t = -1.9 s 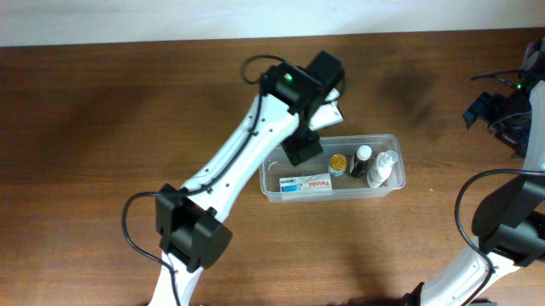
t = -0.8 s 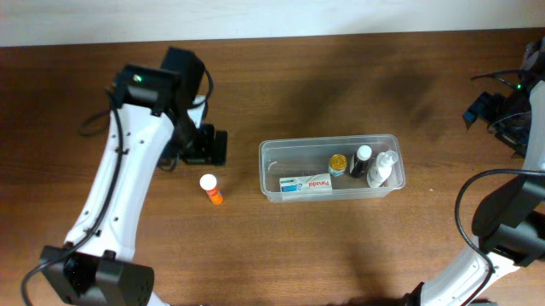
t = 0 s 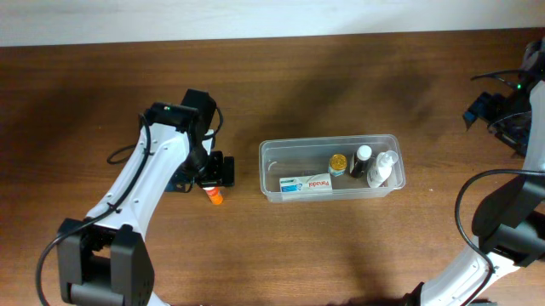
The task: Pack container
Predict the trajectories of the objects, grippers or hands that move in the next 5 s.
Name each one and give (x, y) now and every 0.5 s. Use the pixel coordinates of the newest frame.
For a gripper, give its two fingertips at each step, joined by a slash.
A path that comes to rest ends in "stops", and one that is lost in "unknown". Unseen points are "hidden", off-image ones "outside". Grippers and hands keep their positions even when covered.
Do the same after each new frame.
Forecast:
orange tube with white cap: (211, 189) (211, 189) (210, 189) (209, 174) (224, 136) (264, 123) (302, 143) (341, 162) (349, 168) (350, 172) (351, 175)
robot's left gripper: (186, 191)/(228, 187) (195, 189)/(220, 186) (200, 191)/(214, 189) (200, 183)/(214, 181) (205, 124)/(220, 123) (273, 108)/(288, 111) (325, 138)/(339, 144) (345, 144)/(358, 151) (351, 150)/(363, 157) (350, 154)/(362, 161) (352, 162)/(364, 169)

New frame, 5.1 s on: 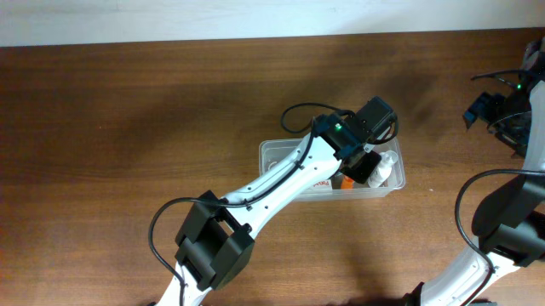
robot's left gripper: (352, 162)/(364, 170) (348, 159)/(369, 172) (345, 127)/(382, 150) (253, 91)/(300, 106) (231, 96)/(283, 111) (233, 106)/(280, 126) (229, 117)/(268, 141) (167, 164)/(212, 178) (140, 185)/(188, 191) (148, 190)/(194, 197) (150, 191)/(196, 199)

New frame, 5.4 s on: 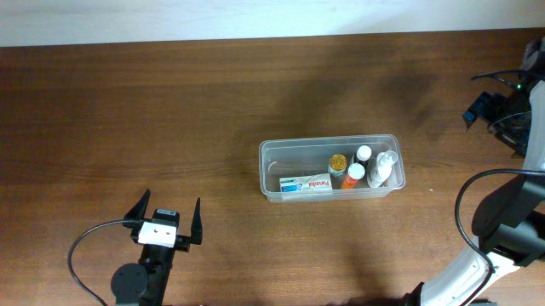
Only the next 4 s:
robot's right gripper: (470, 128)/(508, 154) (470, 128)/(508, 154) (487, 108)/(527, 138) (437, 132)/(484, 150) (416, 165)/(460, 172) (402, 173)/(444, 177) (386, 183)/(429, 185) stops

